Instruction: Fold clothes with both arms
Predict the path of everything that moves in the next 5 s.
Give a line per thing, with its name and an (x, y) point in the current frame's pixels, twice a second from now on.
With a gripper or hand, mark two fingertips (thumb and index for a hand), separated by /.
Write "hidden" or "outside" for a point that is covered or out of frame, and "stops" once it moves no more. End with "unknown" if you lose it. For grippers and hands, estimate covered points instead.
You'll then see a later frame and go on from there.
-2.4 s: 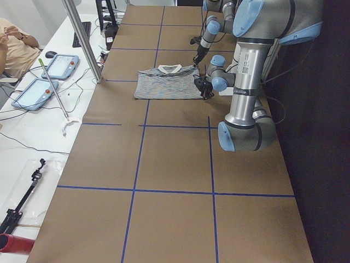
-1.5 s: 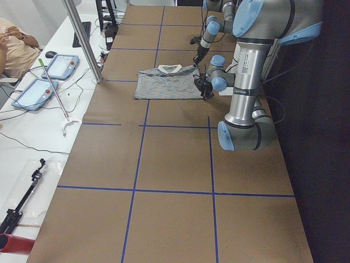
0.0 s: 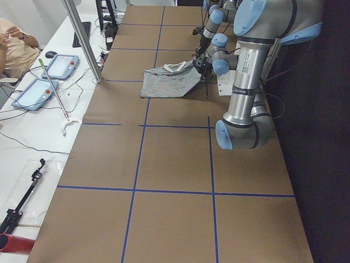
robot's left gripper: (201, 79)/(201, 79) (196, 73)/(196, 73) (173, 79)/(173, 79) (153, 88)/(153, 88) (143, 94)/(143, 89) (148, 99)/(148, 87) (136, 119)/(142, 106) (132, 150)/(142, 134) (156, 183)/(162, 163) (164, 191)/(169, 171) (163, 190)/(169, 170)
robot's right gripper: (197, 60)/(197, 60) (193, 51)/(193, 51) (174, 54)/(174, 53) (155, 65)/(156, 65) (138, 62)/(145, 59) (140, 46)/(147, 44) (147, 22)/(151, 19) (161, 8)/(162, 5) (171, 6)/(171, 2) (176, 9)/(176, 5) (180, 7)/(179, 3)

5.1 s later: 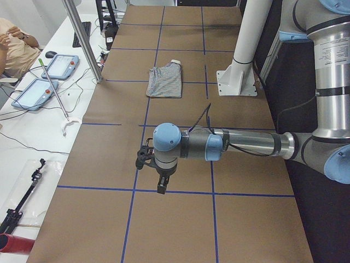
hand on the left: (8, 37)/(9, 35) (8, 37)/(10, 35) (8, 37)/(10, 35) (8, 37)/(10, 34) (8, 37)/(9, 34) (8, 37)/(10, 34) (8, 37)/(10, 34) (9, 38)/(11, 34) (10, 38)/(12, 35) (12, 39)/(14, 36) (14, 40)/(16, 37)
robot's left gripper: (163, 190)/(169, 170) (162, 188)/(168, 169) (155, 182)/(163, 164) (157, 182)/(165, 163) (155, 179)/(164, 161) (156, 180)/(164, 161) (158, 181)/(163, 162) stops

